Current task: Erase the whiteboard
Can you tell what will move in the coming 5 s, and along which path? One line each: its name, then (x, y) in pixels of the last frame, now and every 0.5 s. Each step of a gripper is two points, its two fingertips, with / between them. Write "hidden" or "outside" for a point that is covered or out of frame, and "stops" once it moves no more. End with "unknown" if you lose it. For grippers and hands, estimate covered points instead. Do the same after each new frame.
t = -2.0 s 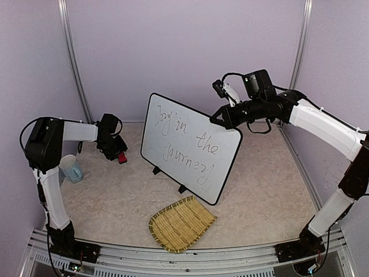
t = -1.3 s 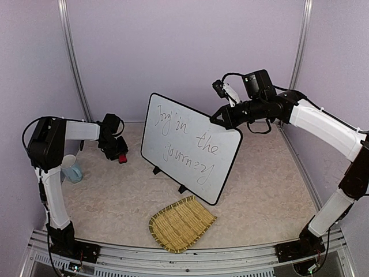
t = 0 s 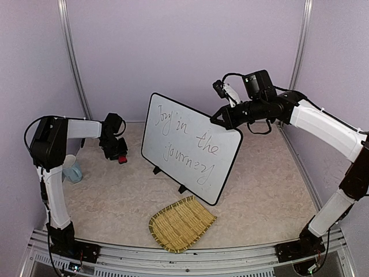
red eraser: (122, 158) (126, 158) (125, 158) (125, 158) (125, 158) (125, 158) (125, 158) (125, 158) (125, 158) (126, 157) (130, 146)
robot's left gripper: (119, 158)/(125, 155) (122, 157)/(130, 155) (122, 157)/(129, 156) (122, 156)/(130, 154) (122, 157)/(130, 155) (122, 159)/(130, 156) (123, 158)/(129, 156) (122, 158)/(130, 156) (123, 159)/(130, 157) (124, 158)/(129, 157) (128, 144)/(132, 143)

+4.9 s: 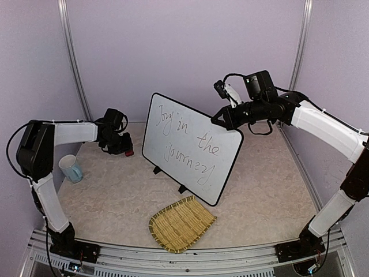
red eraser: (128, 149) (138, 127) (148, 120) (158, 105) (158, 112) (157, 123) (158, 138) (157, 129) (156, 126) (155, 123) (153, 120)
robot's left gripper: (127, 150)/(131, 148) (136, 128)/(139, 127) (145, 121)/(148, 121) (155, 106)/(158, 106) (156, 113)/(158, 113) (155, 125)/(158, 125) (156, 140)/(158, 141) (155, 130)/(157, 130) (154, 127)/(156, 127) (153, 124)/(155, 124) (151, 122)/(153, 123)
robot's right gripper: (214, 120)/(215, 119) (213, 120)/(213, 120) (212, 120)/(212, 120) (212, 121)/(212, 120) (212, 121)/(213, 120) (212, 121)/(213, 120) (212, 121)/(213, 120) (210, 121)/(211, 121) (208, 123)/(210, 122) (203, 129)/(206, 127) (205, 127)/(206, 126)

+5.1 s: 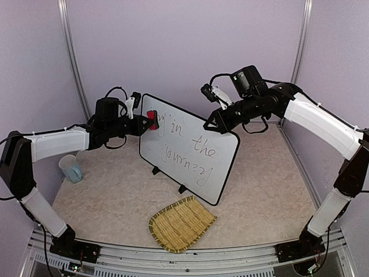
red eraser: (153, 120) (148, 110) (148, 125) (148, 137) (149, 128) (147, 106) (148, 119) (149, 127) (150, 113) (148, 123) (147, 129)
robot's left gripper: (151, 122)/(153, 122) (145, 112)/(148, 112) (146, 129)/(148, 129) (147, 141)/(148, 141) (148, 128)/(150, 128) (145, 106)/(147, 106) (146, 120)/(148, 120) (148, 129)/(150, 129) (148, 110)/(150, 109) (146, 129)/(148, 129) (146, 132)/(148, 132)

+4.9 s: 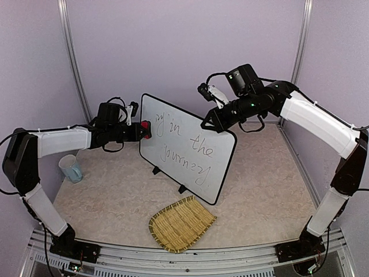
red eraser: (146, 130) (147, 128) (148, 116) (146, 109) (140, 125) stops
robot's left gripper: (146, 132)/(148, 132) (147, 130)/(149, 130) (147, 117)/(149, 117) (144, 109)/(146, 108) (138, 137)/(140, 136) (132, 143)/(136, 141) (128, 130)/(136, 130) (131, 127)/(138, 132) (134, 129)/(140, 135) (135, 124)/(141, 131) (136, 123)/(142, 130)

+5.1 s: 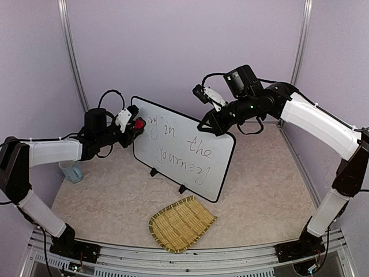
red eraser: (140, 126) (140, 126) (139, 126) (139, 126) (141, 124) (146, 120) (150, 122) (150, 127) (149, 133) (147, 133) (146, 134)
robot's left gripper: (137, 123)/(143, 130) (138, 124)/(143, 130) (137, 122)/(143, 128) (137, 122)/(142, 127) (139, 123)/(144, 126) (142, 116)/(147, 118) (148, 122)/(153, 124) (147, 140)/(151, 142) (146, 132)/(151, 133) (145, 131)/(149, 133) (143, 133)/(147, 135)
robot's right gripper: (199, 128)/(200, 128) (199, 128)/(200, 128) (199, 128)/(200, 128) (199, 128)/(200, 128) (199, 128)/(200, 128) (199, 128)/(200, 127) (201, 127)/(201, 127) (200, 127)/(200, 127) (196, 127)/(198, 126) (190, 128)/(194, 124) (184, 123)/(188, 120)

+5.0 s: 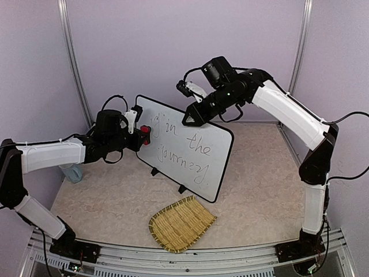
red eraser: (146, 135) (142, 128) (149, 121) (152, 128) (152, 138) (153, 121) (153, 114) (151, 124) stops
robot's left gripper: (143, 133)/(148, 135) (140, 126)/(145, 127) (145, 115)/(149, 117) (149, 129)/(154, 130) (149, 140)/(154, 142) (151, 119)/(156, 120) (151, 113)/(156, 115) (149, 124)/(153, 125) (148, 113)/(152, 114) (147, 122)/(151, 123) (147, 125)/(152, 127)

